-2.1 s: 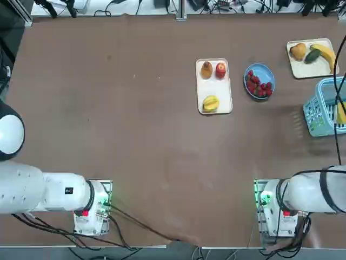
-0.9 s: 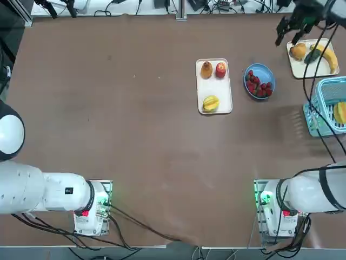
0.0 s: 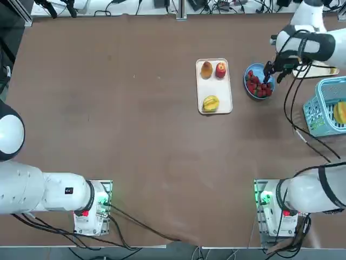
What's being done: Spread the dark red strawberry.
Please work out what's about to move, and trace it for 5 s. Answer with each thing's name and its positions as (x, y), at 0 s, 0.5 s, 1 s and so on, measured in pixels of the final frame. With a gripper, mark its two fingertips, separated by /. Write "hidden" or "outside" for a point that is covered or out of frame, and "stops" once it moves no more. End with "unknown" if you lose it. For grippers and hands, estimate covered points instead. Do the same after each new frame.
dark red strawberry: (269, 92) (269, 92) (269, 92) (269, 92) (269, 92) (269, 92) (269, 93) (267, 85) (266, 76) (264, 69) (262, 71)
right gripper: (265, 82)/(278, 82) (268, 87)/(280, 86) (270, 90)/(282, 89) (268, 92)/(280, 91) (265, 93)/(276, 92) (264, 94)/(274, 92) (266, 94)/(272, 93) (265, 87)/(270, 86) (263, 77)/(269, 77) (262, 70)/(266, 71) (259, 72)/(264, 72)

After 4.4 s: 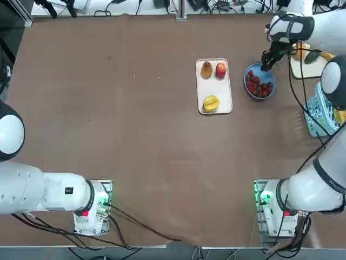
dark red strawberry: (264, 68) (262, 70) (260, 72) stops
dark red strawberry: (256, 80) (256, 80) (256, 80) (256, 80) (256, 81) (256, 81) (256, 82) (256, 82) (256, 83) (260, 81) (263, 79)
right gripper: (262, 69)/(267, 70) (260, 72)/(264, 72) (257, 74)/(262, 73) (256, 76)/(260, 75) (255, 79)/(258, 78) (254, 81)/(257, 81) (253, 82)/(256, 82) (253, 84)/(257, 83) (254, 85)/(257, 84) (257, 83)/(260, 82) (261, 81)/(264, 80)

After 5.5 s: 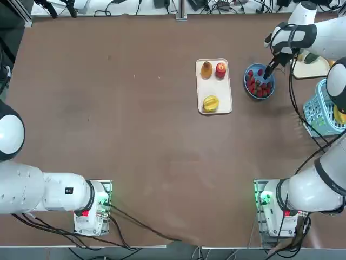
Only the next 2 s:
right gripper: (264, 79)/(267, 77) (263, 78)/(266, 77) (271, 57)/(280, 53) (283, 36)/(295, 32) (295, 17)/(310, 15)

